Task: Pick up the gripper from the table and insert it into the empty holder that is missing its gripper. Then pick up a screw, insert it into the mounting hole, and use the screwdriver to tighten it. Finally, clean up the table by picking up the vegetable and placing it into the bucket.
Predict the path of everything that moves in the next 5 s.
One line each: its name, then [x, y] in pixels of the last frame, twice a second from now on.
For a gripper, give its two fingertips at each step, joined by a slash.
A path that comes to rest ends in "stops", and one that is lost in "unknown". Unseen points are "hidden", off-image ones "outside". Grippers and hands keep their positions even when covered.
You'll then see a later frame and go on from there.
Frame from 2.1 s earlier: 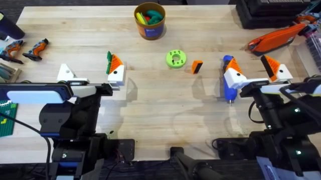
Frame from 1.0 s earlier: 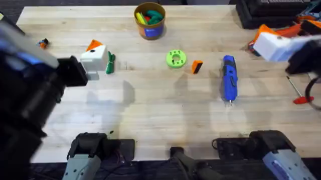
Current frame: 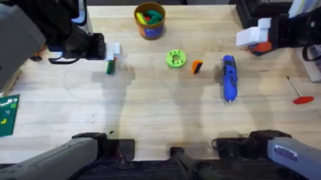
green toy vegetable: [110, 62] [110, 62] [110, 62] [110, 62] [105, 64] stops
left gripper: [73, 53]/[116, 60] [77, 55]/[118, 60] [80, 57]/[120, 61] [84, 58]/[122, 62] [95, 58]/[113, 63] [92, 49]/[106, 53] [72, 40]/[87, 44] [61, 38]/[79, 42] [52, 39]/[86, 42] [43, 39]/[95, 42] [46, 43]/[101, 41]

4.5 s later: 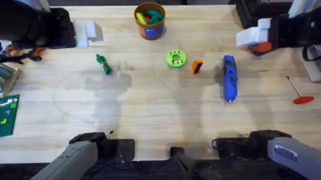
left gripper: [43, 39]/[95, 42] [46, 43]/[101, 41] [49, 46]/[106, 40] [64, 51]/[118, 47] [72, 59]/[121, 52] [93, 58]/[139, 61] [109, 62]/[150, 77] [123, 67]/[159, 95] [134, 72]/[167, 109] stops

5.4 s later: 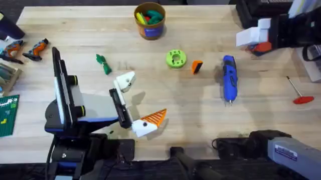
orange gripper finger: [197, 66] [197, 66] [197, 66] [197, 66] [197, 66] [197, 66] [197, 66] [197, 66] [199, 66] [192, 45] [175, 41]
right gripper: [242, 48]/[282, 48] [235, 49]/[275, 49] [208, 52]/[243, 49] [191, 58]/[224, 54] [188, 65]/[218, 61] [185, 68]/[213, 64] [188, 67]/[206, 65] [195, 66]/[201, 65] [198, 64]/[203, 64] [192, 42]/[198, 45] [176, 37]/[180, 44]

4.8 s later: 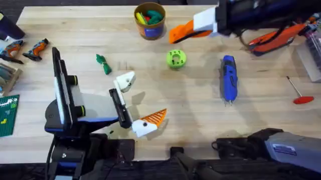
orange gripper finger: [181, 35] [165, 50] [164, 64] [158, 72] [152, 80] [147, 85] [145, 85] [145, 85] [144, 85] [144, 84] [143, 82]
right gripper: [181, 30]/[186, 37] [169, 48]/[171, 55] [170, 59]/[172, 66] [164, 67]/[166, 74] [158, 76]/[161, 82] [154, 81]/[157, 87] [152, 81]/[155, 87] [152, 80]/[155, 87] [152, 81]/[155, 87] [151, 80]/[154, 86] [149, 78]/[152, 85]

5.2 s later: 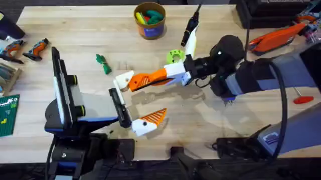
orange gripper finger: [142, 82] [137, 81] [134, 80] [132, 79] [134, 80] stops
left gripper: [133, 71]/[167, 108] [133, 71]/[167, 108] [132, 70]/[166, 106] [130, 69]/[164, 104] [146, 77]/[166, 107] [152, 80]/[167, 108] stops
right gripper: [148, 78]/[151, 84] [143, 77]/[146, 84] [140, 75]/[143, 82] [136, 72]/[140, 80] [139, 64]/[142, 74] [147, 60]/[155, 65] [159, 60]/[175, 55] [171, 59]/[195, 45] [173, 62]/[196, 47] [171, 62]/[193, 48] [169, 65]/[191, 50]

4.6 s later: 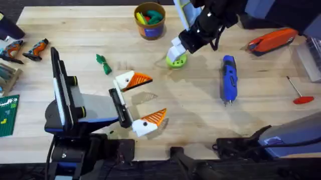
right gripper: [171, 62]/[193, 48] [169, 66]/[191, 51] [167, 69]/[189, 53] [167, 68]/[186, 54] [167, 68]/[183, 57] [169, 66]/[180, 59] [169, 66]/[178, 59] [169, 65]/[176, 60] [170, 64]/[175, 60] [172, 63]/[175, 61] [171, 58]/[174, 56]

